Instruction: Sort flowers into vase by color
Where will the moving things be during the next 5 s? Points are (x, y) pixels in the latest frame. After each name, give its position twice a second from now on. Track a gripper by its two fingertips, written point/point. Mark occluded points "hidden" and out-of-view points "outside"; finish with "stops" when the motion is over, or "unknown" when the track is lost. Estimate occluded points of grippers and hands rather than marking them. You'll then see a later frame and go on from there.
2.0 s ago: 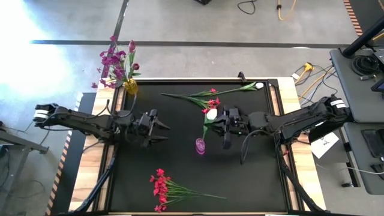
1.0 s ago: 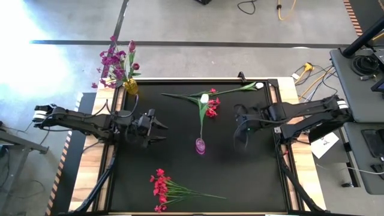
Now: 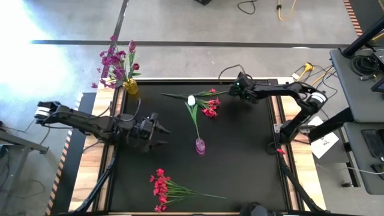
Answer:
white tulip: (242, 89) (242, 88) (239, 86) (224, 104) (215, 117) (216, 117) (220, 115) (224, 113) (231, 120) (236, 128) (237, 130)
red flower bunch with long leaves: (198, 101) (198, 101) (198, 101) (198, 102) (198, 102) (197, 103) (199, 106) (201, 110) (208, 115) (212, 117) (212, 118)
right gripper: (230, 91)/(236, 98) (243, 86)/(245, 92) (238, 86)/(240, 89) (230, 93)/(231, 109) (219, 102)/(219, 121) (206, 107)/(207, 120) (208, 108)/(208, 119) (214, 108)/(214, 118) (227, 115)/(225, 122) (232, 121)/(229, 127) (232, 122)/(229, 127)

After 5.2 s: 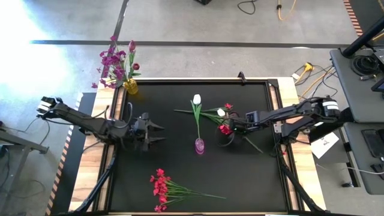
white tulip: (238, 129) (235, 107) (218, 112) (213, 119) (209, 123) (209, 128) (215, 133) (218, 137) (217, 145) (212, 157) (210, 160)
red flower bunch with long leaves: (212, 118) (222, 109) (223, 109) (224, 109) (224, 109) (224, 109) (224, 109) (224, 109) (220, 105) (217, 112) (215, 113)
left gripper: (165, 128)/(166, 139) (167, 129)/(167, 139) (171, 129)/(171, 139) (176, 132)/(176, 142) (180, 133)/(181, 142) (184, 125)/(185, 134) (193, 111)/(192, 119) (197, 109)/(196, 112) (194, 111)/(194, 113) (188, 122)/(187, 125) (187, 120)/(187, 128)
right gripper: (232, 122)/(230, 126) (236, 116)/(235, 119) (218, 121)/(218, 123) (209, 127)/(209, 130) (204, 131)/(204, 133) (203, 135)/(203, 138) (210, 131)/(209, 141) (218, 132)/(214, 148) (227, 132)/(226, 147) (236, 130)/(231, 139) (224, 117)/(222, 127)

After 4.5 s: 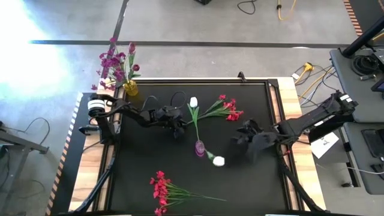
red flower bunch with long leaves: (217, 112) (215, 113) (214, 113) (218, 100) (225, 85) (227, 104) (220, 113) (214, 116) (204, 119) (197, 113) (197, 113)
left gripper: (188, 122)/(187, 125) (187, 120)/(187, 128) (182, 119)/(181, 129) (175, 122)/(176, 132) (174, 133)/(173, 143) (175, 142)/(171, 152) (175, 147)/(171, 157) (174, 151)/(169, 160) (170, 158)/(164, 166) (167, 176)/(158, 183) (179, 189)/(172, 197)
right gripper: (236, 130)/(231, 139) (224, 117)/(222, 127) (210, 110)/(214, 119) (212, 103)/(214, 107) (219, 96)/(219, 99) (219, 114)/(219, 117) (211, 125)/(211, 128) (207, 129)/(207, 132) (207, 130)/(206, 136) (224, 126)/(219, 140) (233, 150)/(229, 167)

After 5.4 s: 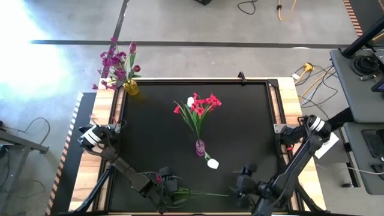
dense red flower bunch: (179, 191) (185, 179) (199, 182) (200, 182) (199, 184) (213, 164) (227, 144) (236, 128) (227, 124) (217, 120) (208, 119)
left gripper: (179, 189)/(176, 194) (184, 178)/(182, 182) (199, 182)/(197, 186) (201, 184)/(200, 187) (200, 185)/(200, 188) (190, 178)/(188, 185) (179, 171)/(177, 181) (171, 164)/(169, 177) (173, 160)/(171, 171) (175, 156)/(174, 165) (176, 154)/(176, 161)
right gripper: (233, 172)/(229, 188) (231, 175)/(227, 187) (217, 178)/(215, 192) (208, 181)/(207, 193) (206, 186)/(206, 190) (220, 170)/(220, 174) (235, 155)/(235, 158) (244, 142)/(243, 145) (229, 138)/(229, 141) (215, 135)/(214, 138) (204, 133)/(204, 136)

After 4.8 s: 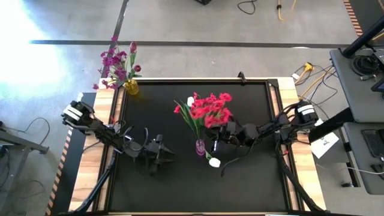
white tulip: (193, 115) (196, 115) (199, 115) (195, 117) (198, 117) (200, 116) stops
white tulip: (210, 158) (208, 161) (205, 168) (206, 168) (207, 162) stops
red flower bunch with long leaves: (197, 113) (201, 114) (204, 114) (199, 114) (203, 115) (206, 114) stops
dense red flower bunch: (212, 118) (203, 122) (195, 124) (192, 123) (193, 123) (196, 121) stops
left gripper: (176, 154)/(175, 161) (175, 153)/(174, 160) (169, 149)/(167, 156) (163, 144)/(162, 151) (162, 142)/(161, 150) (162, 140)/(162, 146) (163, 138)/(163, 144) (163, 139)/(163, 143) (163, 133)/(162, 137) (158, 131)/(157, 135) (154, 131)/(153, 135)
right gripper: (206, 133)/(206, 136) (201, 135)/(201, 138) (196, 134)/(195, 140) (196, 133)/(192, 140) (198, 134)/(196, 139) (201, 132)/(199, 140) (209, 126)/(209, 140) (218, 123)/(221, 136) (234, 119)/(234, 124) (250, 114)/(251, 116) (247, 121)/(247, 123)

